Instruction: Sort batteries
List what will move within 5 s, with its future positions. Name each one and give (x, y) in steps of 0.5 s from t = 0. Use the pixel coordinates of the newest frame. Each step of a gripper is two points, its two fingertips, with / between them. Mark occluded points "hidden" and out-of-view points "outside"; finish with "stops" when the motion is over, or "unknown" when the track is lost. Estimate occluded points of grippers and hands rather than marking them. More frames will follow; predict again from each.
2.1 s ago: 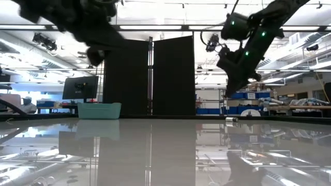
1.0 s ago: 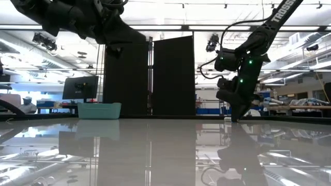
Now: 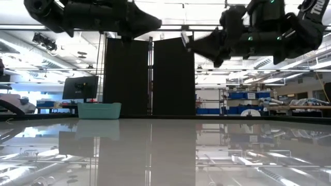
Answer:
silver and black battery: (186, 41) (185, 34) (185, 28) (185, 23) (187, 21) (187, 20) (187, 20) (186, 22) (167, 18) (112, 59) hidden
robot's left gripper: (159, 25)/(160, 23) (180, 21)/(182, 13) (185, 18)/(186, 10) (185, 14)/(186, 9) (190, 15)/(190, 9) (194, 9)/(194, 1) (194, 5)/(194, 2) (193, 5)/(193, 3) (176, 6)/(176, 4) (120, 61)/(121, 61) (98, 95)/(99, 95)
robot's right gripper: (186, 47)/(186, 49) (185, 30)/(185, 33) (185, 30)/(185, 32) (185, 28)/(185, 30) (186, 25)/(185, 28) (186, 24)/(185, 26) (186, 24)/(185, 26) (185, 26)/(185, 33) (184, 38)/(186, 45) (185, 55)/(187, 59) (186, 58)/(188, 61)

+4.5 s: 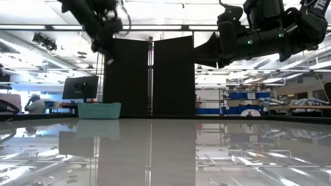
robot's left gripper: (120, 61)/(121, 61) (98, 95)/(99, 95) (97, 109)/(99, 109) (97, 110)/(100, 110) (103, 101)/(106, 102) (127, 80)/(129, 80) (145, 58)/(145, 58) (131, 58)/(131, 58) (113, 60)/(113, 60) (103, 60)/(103, 60) (93, 52)/(93, 52)
robot's right gripper: (185, 55)/(187, 59) (186, 58)/(188, 61) (186, 63)/(188, 66) (186, 62)/(188, 66) (186, 62)/(188, 66) (188, 66)/(188, 67) (192, 64)/(192, 64) (209, 62)/(209, 62) (228, 56)/(228, 56) (236, 58)/(236, 58) (239, 55)/(239, 55)

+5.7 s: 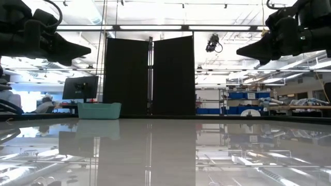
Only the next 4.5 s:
robot's right gripper: (237, 53)/(237, 53) (248, 45)/(248, 45) (256, 39)/(256, 39) (252, 58)/(252, 58) stops

